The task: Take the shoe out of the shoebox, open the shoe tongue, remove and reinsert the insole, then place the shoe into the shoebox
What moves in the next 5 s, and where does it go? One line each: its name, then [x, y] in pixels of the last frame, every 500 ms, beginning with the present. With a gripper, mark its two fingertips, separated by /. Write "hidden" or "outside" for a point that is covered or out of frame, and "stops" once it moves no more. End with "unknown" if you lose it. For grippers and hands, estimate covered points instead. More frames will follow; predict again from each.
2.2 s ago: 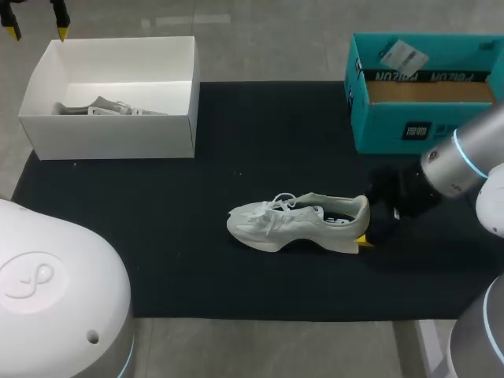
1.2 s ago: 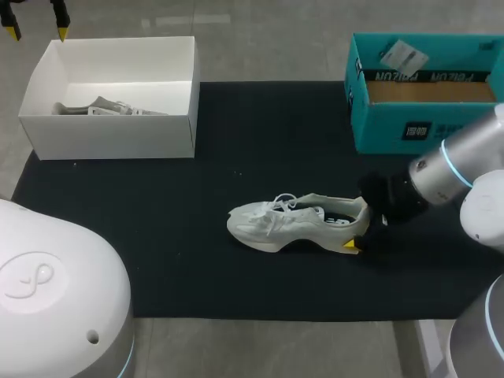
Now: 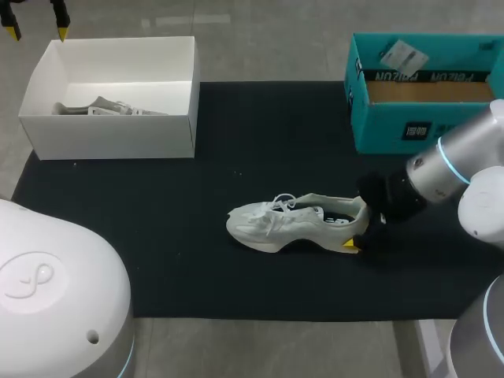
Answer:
left gripper: [17, 40]/[63, 42] [26, 41]/[73, 39] [39, 46]/[81, 37] [58, 55]/[85, 38] [79, 63]/[89, 39] [112, 64]/[98, 43] [138, 65]/[105, 48] [141, 65]/[101, 55] [183, 86]/[139, 74] [235, 112]/[187, 96] [276, 151]/[228, 133]

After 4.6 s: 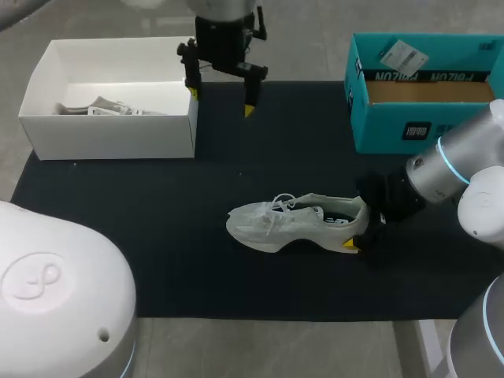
left gripper: [246, 117]/[197, 100] [283, 159]/[236, 141] [300, 187]/[252, 169] [308, 189]/[259, 175] [321, 197]/[273, 186] [332, 210]/[285, 199] [334, 216]/[289, 205] [329, 219]/[284, 207] [321, 220]/[276, 208] [315, 208]/[265, 202] [310, 205]/[289, 206]

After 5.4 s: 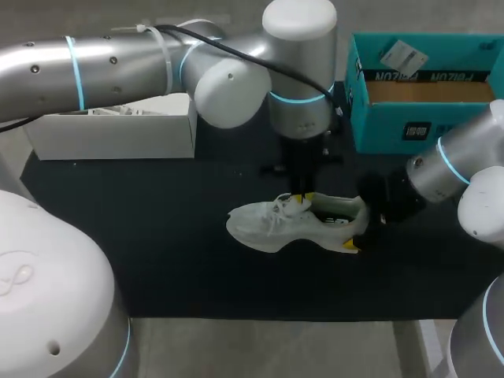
left gripper: [306, 202]/[301, 203] [287, 195]/[282, 196] [258, 198]/[254, 202] [242, 198]/[234, 203] [254, 196]/[226, 207] [270, 183]/[228, 189] [276, 187]/[242, 176] [282, 192]/[257, 163] [285, 189]/[270, 173] [287, 184]/[281, 183] [290, 179]/[282, 193]

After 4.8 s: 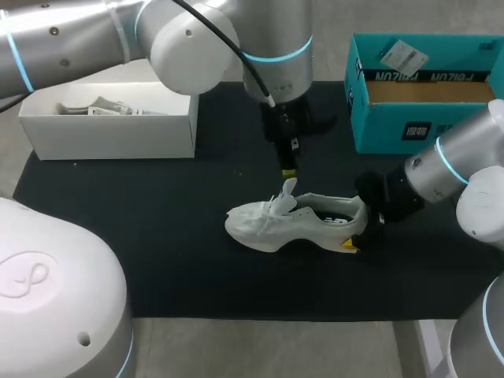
left gripper: [289, 179]/[281, 193] [291, 179]/[283, 193] [306, 197]/[297, 202] [319, 214]/[310, 209] [322, 224]/[315, 211] [318, 229]/[314, 213] [315, 233]/[313, 215] [317, 233]/[315, 217] [317, 234]/[317, 220] stops

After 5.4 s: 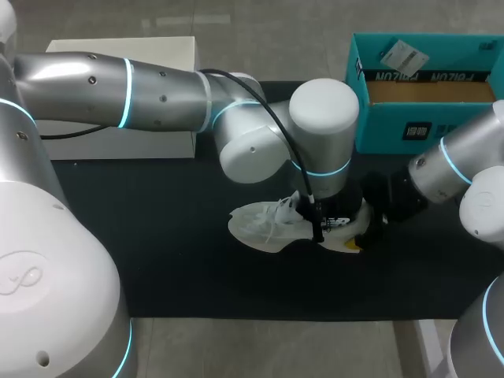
blue and black insole: [304, 224] [305, 221] [306, 215] [308, 207] [316, 198] [326, 173] [331, 153] [332, 151] [354, 141] [380, 168] [361, 210]
left gripper: [318, 229]/[317, 222] [317, 222]/[317, 216] [312, 215]/[313, 210] [309, 205]/[311, 201] [319, 194]/[321, 189] [324, 167]/[325, 162] [321, 148]/[323, 143] [323, 145]/[324, 139] [346, 132]/[348, 127] [370, 156]/[371, 149] [345, 197]/[346, 190]

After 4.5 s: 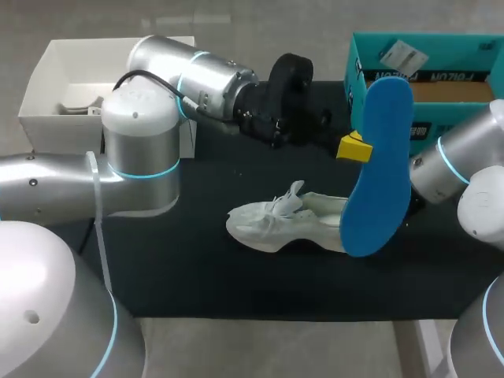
blue and black insole: [380, 168] [361, 210] [328, 215] [325, 214] [322, 213] stops
left gripper: [370, 156]/[371, 149] [345, 197]/[346, 190] [310, 202]/[310, 195] [307, 203]/[307, 195] [304, 203]/[304, 195] stops
right gripper: [343, 245]/[341, 223] [343, 245]/[341, 223] [343, 245]/[341, 223] [343, 245]/[341, 223] [343, 245]/[341, 223] [343, 245]/[341, 221] [344, 244]/[341, 210] [350, 238]/[346, 197] [350, 229]/[346, 192] [350, 224]/[346, 190] [350, 220]/[346, 187]

